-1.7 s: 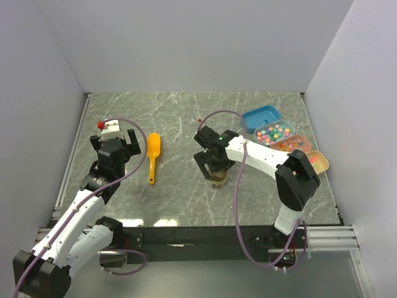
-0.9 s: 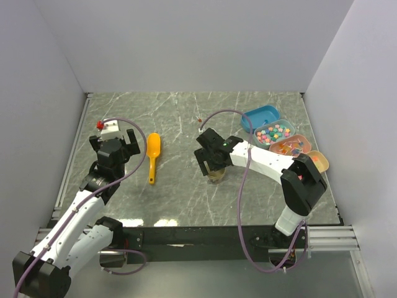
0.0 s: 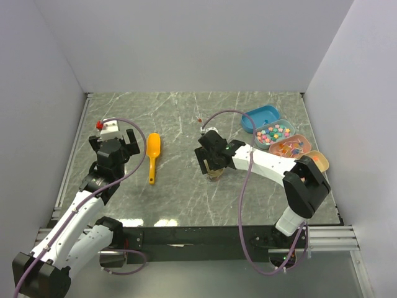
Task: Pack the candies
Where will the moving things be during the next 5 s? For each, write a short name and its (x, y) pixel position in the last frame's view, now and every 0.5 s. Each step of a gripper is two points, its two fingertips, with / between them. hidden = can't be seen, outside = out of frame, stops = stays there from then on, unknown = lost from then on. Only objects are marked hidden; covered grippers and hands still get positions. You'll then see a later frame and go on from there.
robot's left gripper: (108, 142)/(132, 138) (108, 142)/(132, 137) (108, 142)/(131, 137) (108, 141)/(132, 137) (112, 141)/(136, 138) (148, 144)/(168, 151) (181, 172)/(200, 179) (188, 178)/(205, 188) (202, 170)/(216, 183) (208, 165)/(220, 179) (212, 165)/(224, 180)
robot's right gripper: (206, 169)/(223, 162) (207, 171)/(226, 165) (207, 172)/(226, 166) (210, 178)/(229, 172) (210, 183)/(229, 177) (220, 165)/(239, 164) (227, 161)/(244, 161) (222, 155)/(239, 156) (220, 151)/(236, 154) (220, 154)/(235, 157) (219, 153)/(233, 156)

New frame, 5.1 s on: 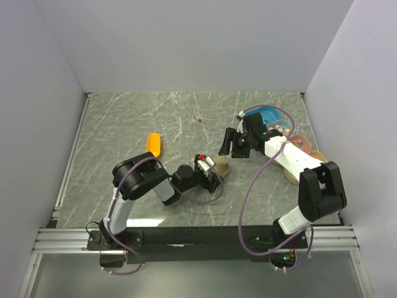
robot's right gripper: (219, 154)/(232, 156) (221, 155)/(229, 157) (221, 158)/(228, 159) (224, 161)/(228, 161) (224, 179)/(228, 179) (219, 151)/(225, 151) (215, 153)/(220, 152) (216, 158)/(221, 157) (225, 166)/(227, 166) (230, 174)/(233, 174) (215, 149)/(221, 148)

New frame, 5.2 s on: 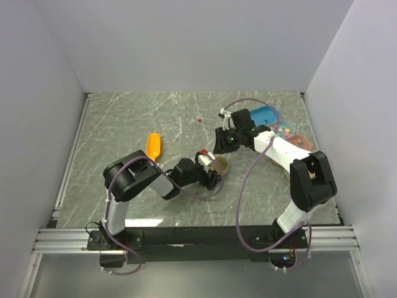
glass candy jar with gold lid: (218, 167) (218, 167) (218, 167) (219, 167) (220, 167) (219, 167) (214, 160) (208, 156) (205, 158) stops
robot's left gripper: (212, 166)/(222, 179) (212, 166)/(222, 178) (212, 166)/(222, 178) (212, 166)/(222, 178) (213, 166)/(222, 178) (213, 166)/(223, 178) (209, 163)/(220, 174) (200, 156)/(214, 164) (190, 165)/(206, 175) (168, 164)/(188, 171) (123, 149)/(147, 146)
robot's right gripper: (214, 153)/(219, 151) (214, 159)/(219, 158) (217, 157)/(222, 155) (215, 155)/(219, 153) (218, 157)/(221, 156) (226, 161)/(226, 161) (223, 162)/(223, 162) (223, 194)/(223, 194) (238, 174)/(254, 177) (268, 157)/(289, 163) (290, 159)/(312, 167)

